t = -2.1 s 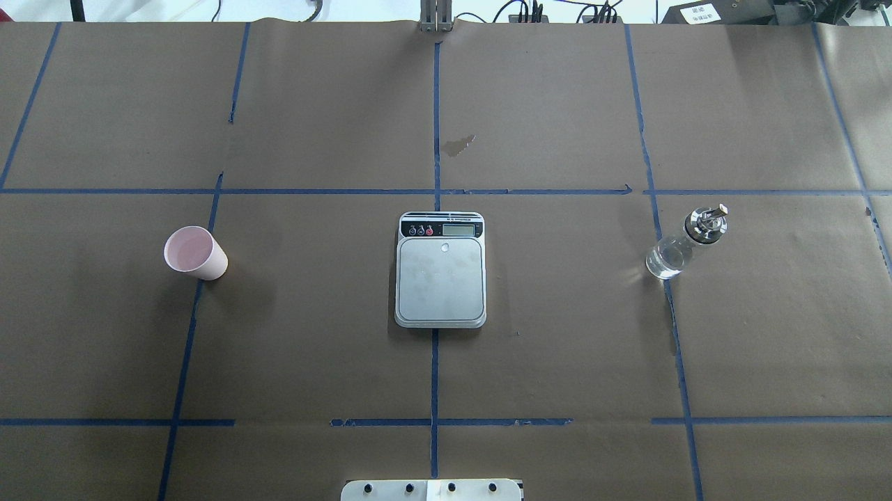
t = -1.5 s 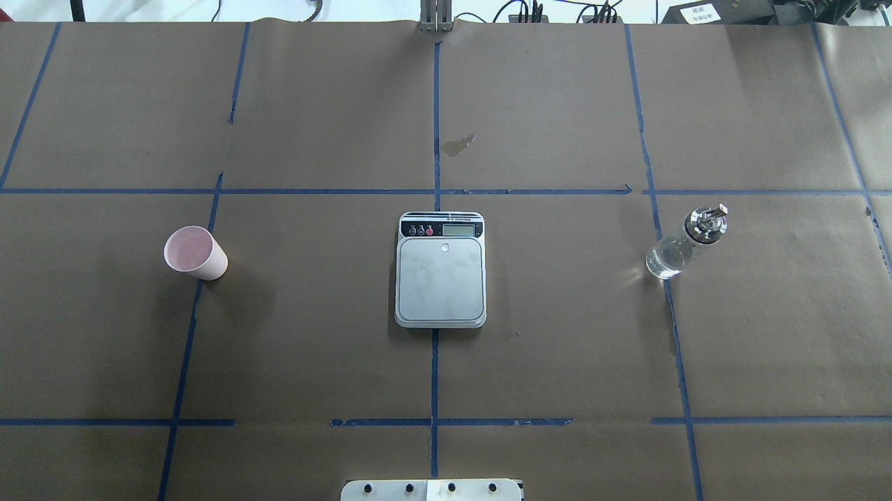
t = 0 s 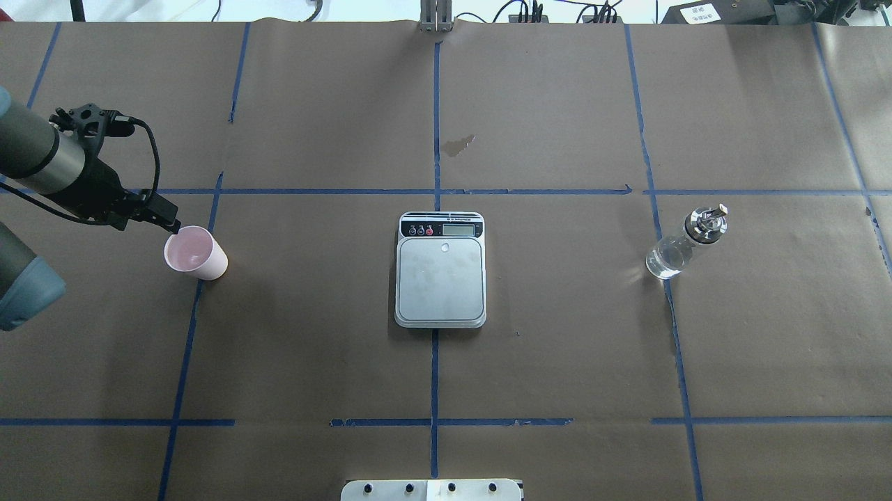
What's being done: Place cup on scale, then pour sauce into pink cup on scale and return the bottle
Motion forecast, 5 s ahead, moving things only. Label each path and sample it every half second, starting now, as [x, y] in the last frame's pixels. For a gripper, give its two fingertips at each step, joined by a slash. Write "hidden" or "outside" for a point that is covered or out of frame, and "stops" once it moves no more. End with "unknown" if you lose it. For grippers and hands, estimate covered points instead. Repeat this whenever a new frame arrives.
pink cup: [197, 253] [197, 253] [212, 245] [274, 226] [395, 224] [424, 230] [441, 236] [436, 241] [439, 252] stops
robot's left gripper: [126, 223]/[175, 227] [144, 243]/[190, 248] [173, 248]/[181, 249] [251, 212]/[252, 211] [378, 225]/[379, 224] [413, 237]/[414, 237] [418, 240]/[420, 240] [409, 244]/[411, 244] [414, 256]/[415, 255] [408, 262]/[427, 257] [384, 219]/[435, 203]
robot's right gripper: outside outside outside outside [821, 158]/[863, 154] [739, 195]/[785, 196] [698, 274]/[749, 268] [688, 295]/[741, 291] [685, 298]/[738, 293] [679, 296]/[731, 292] [673, 288]/[725, 284]

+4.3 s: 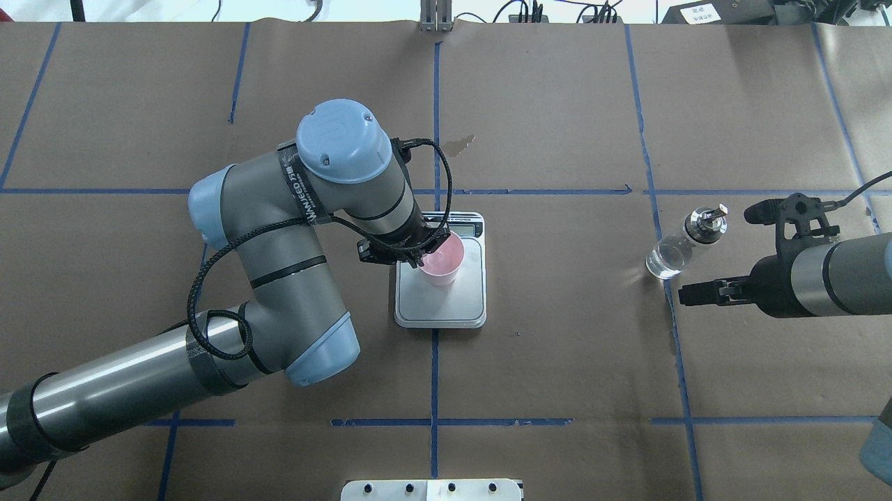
robot's left gripper: [414, 261]/[418, 259] [401, 250]/[441, 238] [344, 184]/[396, 169] [230, 128]/[283, 125] [118, 128]/[171, 147] [77, 113]/[130, 136] [57, 96]/[112, 120] [43, 86]/[101, 109] [30, 78]/[90, 101] stops
robot's right gripper: [682, 297]/[734, 293] [673, 292]/[725, 288] [673, 282]/[726, 277] [667, 272]/[721, 270] [665, 262]/[720, 261] [664, 255]/[719, 253] [663, 260]/[716, 258] [661, 260]/[713, 258] [657, 252]/[710, 250] [652, 244]/[705, 242] [649, 242]/[701, 240]

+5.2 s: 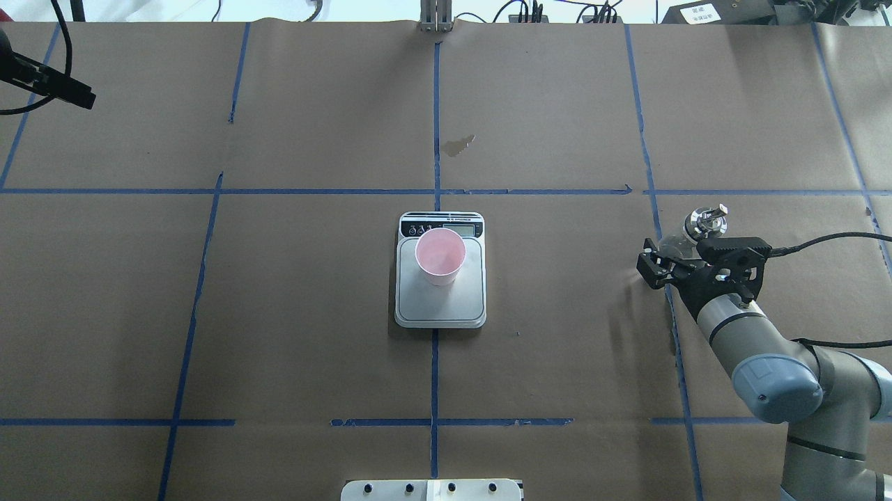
clear glass bottle with metal spout: [683, 245] [683, 245] [672, 237] [660, 229] [631, 218] [588, 214] [560, 221] [548, 227] [549, 227] [549, 224] [548, 215]
robot's right gripper: [648, 242]/[700, 240] [647, 241]/[698, 239] [648, 229]/[685, 228] [642, 216]/[679, 215] [604, 203]/[643, 197] [573, 200]/[613, 188] [535, 217]/[571, 200] [537, 231]/[563, 208] [541, 233]/[558, 207] [544, 225]/[553, 196] [544, 217]/[550, 188]

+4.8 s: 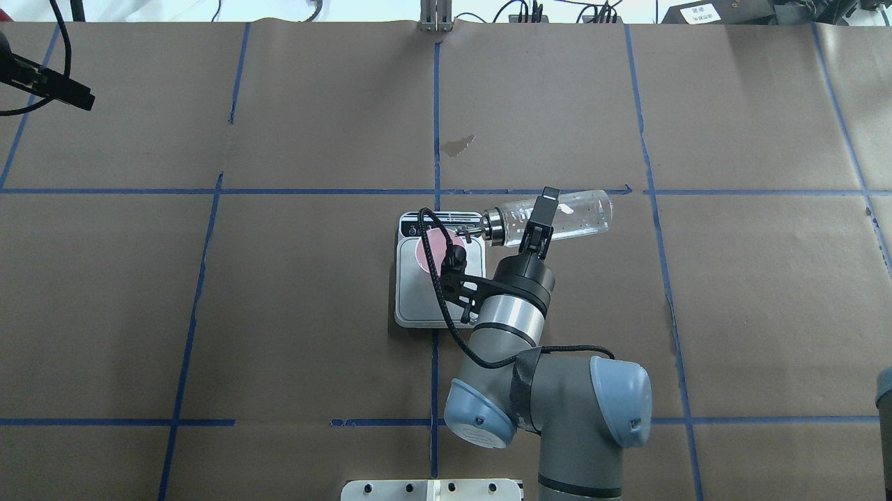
clear glass bottle with metal spout: [548, 217] [549, 212] [549, 208] [551, 206] [553, 203] [558, 208] [553, 219] [559, 231] [595, 232] [636, 240] [661, 250]
robot's right gripper: [544, 220]/[551, 191] [549, 215]/[551, 185] [551, 212]/[548, 181] [553, 210]/[548, 178] [555, 208]/[550, 177] [556, 207]/[559, 176] [548, 221]/[566, 197] [545, 232]/[582, 220] [577, 225]/[622, 225] [621, 230]/[663, 234] [655, 240]/[695, 244]

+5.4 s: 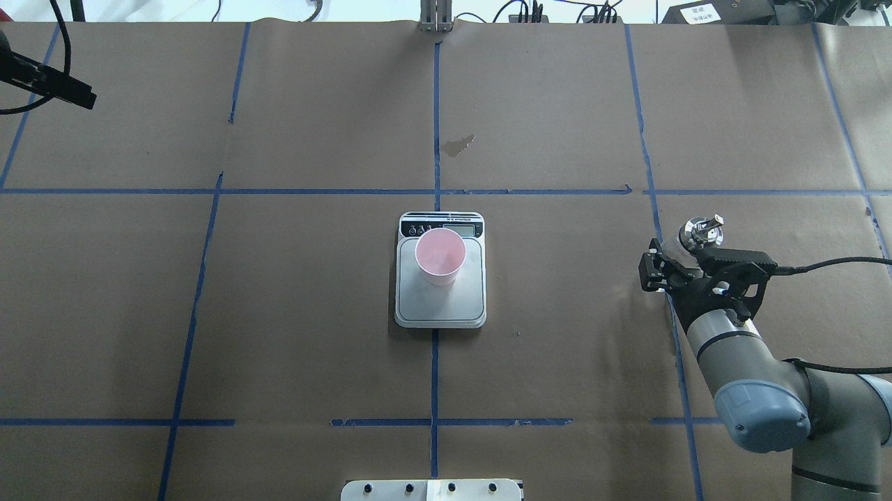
robot's left gripper: [25, 78]/[89, 100] [25, 77]/[89, 100] [25, 76]/[88, 100] [24, 75]/[88, 99] [24, 75]/[88, 98] [23, 76]/[87, 99] [23, 76]/[87, 99] [23, 77]/[87, 100] [20, 82]/[85, 104] [10, 113]/[70, 135] outside
robot's right gripper: [655, 243]/[693, 246] [654, 244]/[692, 247] [653, 248]/[691, 251] [651, 250]/[692, 253] [645, 252]/[699, 256] [639, 266]/[692, 270] [644, 294]/[698, 298] [656, 329]/[713, 333] [715, 330]/[775, 331] [820, 273]/[880, 275] outside

